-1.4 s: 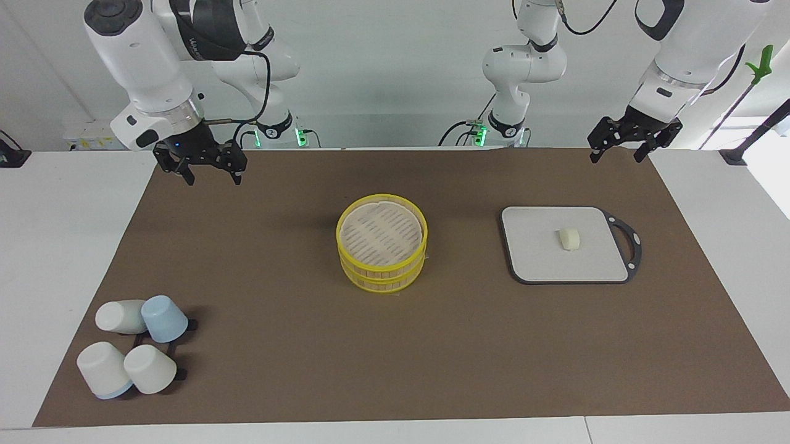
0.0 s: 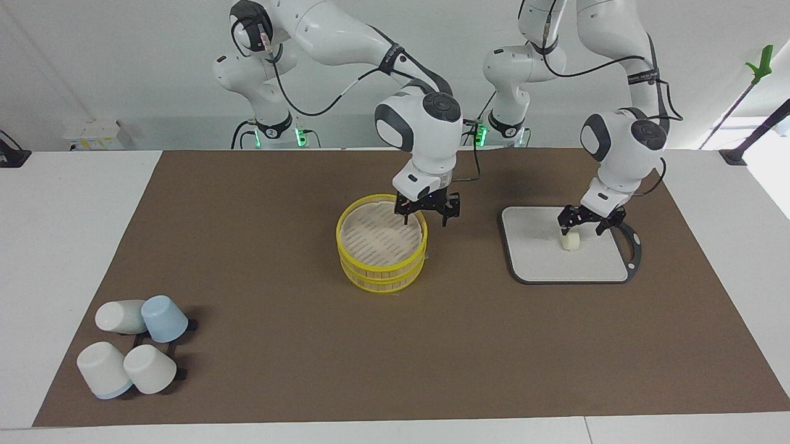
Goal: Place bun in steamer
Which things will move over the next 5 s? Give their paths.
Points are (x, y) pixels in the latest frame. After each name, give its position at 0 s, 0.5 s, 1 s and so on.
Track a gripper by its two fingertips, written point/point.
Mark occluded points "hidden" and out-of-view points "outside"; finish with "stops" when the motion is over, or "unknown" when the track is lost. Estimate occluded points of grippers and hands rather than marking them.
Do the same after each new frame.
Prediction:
yellow-rimmed woven steamer lid: (381, 236) (381, 236) (334, 228) (224, 212) (156, 227) (166, 228) (183, 233) (306, 229) (371, 236) (381, 235) (383, 236)
small white bun: (569, 238) (573, 240) (570, 241) (502, 241) (391, 236) (390, 251) (389, 252) hidden hidden hidden hidden
robot's left gripper: (565, 233)/(597, 233) (562, 241)/(589, 241) (568, 240)/(579, 240) (491, 242)/(501, 239) (382, 240)/(392, 238) (381, 254)/(396, 251) (396, 247)/(427, 237) (524, 215)/(558, 203) (582, 173)/(621, 168) (578, 161)/(617, 158) (581, 165)/(620, 161)
robot's right gripper: (407, 223)/(442, 225) (412, 227)/(431, 228) (395, 225)/(398, 225) (277, 205)/(281, 205) (207, 213)/(211, 212) (218, 213)/(222, 212) (244, 221)/(248, 220) (386, 219)/(390, 219) (414, 235)/(417, 235) (422, 238)/(425, 238) (423, 244)/(426, 244)

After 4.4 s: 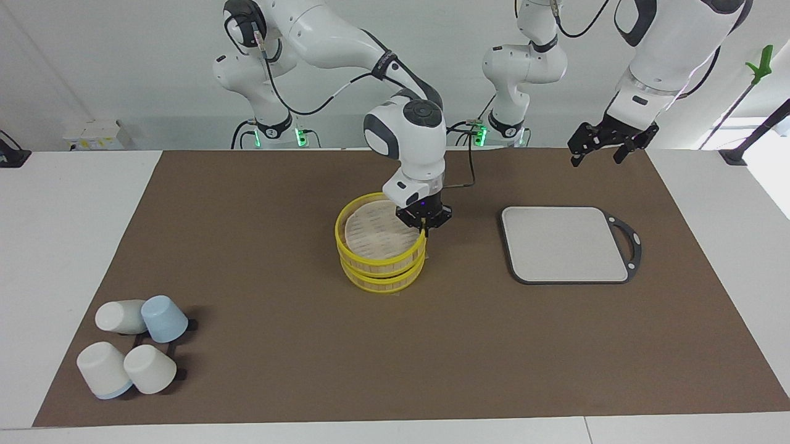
robot's right gripper: (422, 237)/(425, 237) (423, 243)/(426, 243) (422, 249)/(430, 249) (412, 260)/(441, 257) (386, 253)/(423, 253) (268, 197)/(310, 203) (223, 159)/(265, 164) (202, 171)/(244, 176) (197, 173)/(239, 178) (187, 174)/(229, 178) (188, 174)/(230, 178)

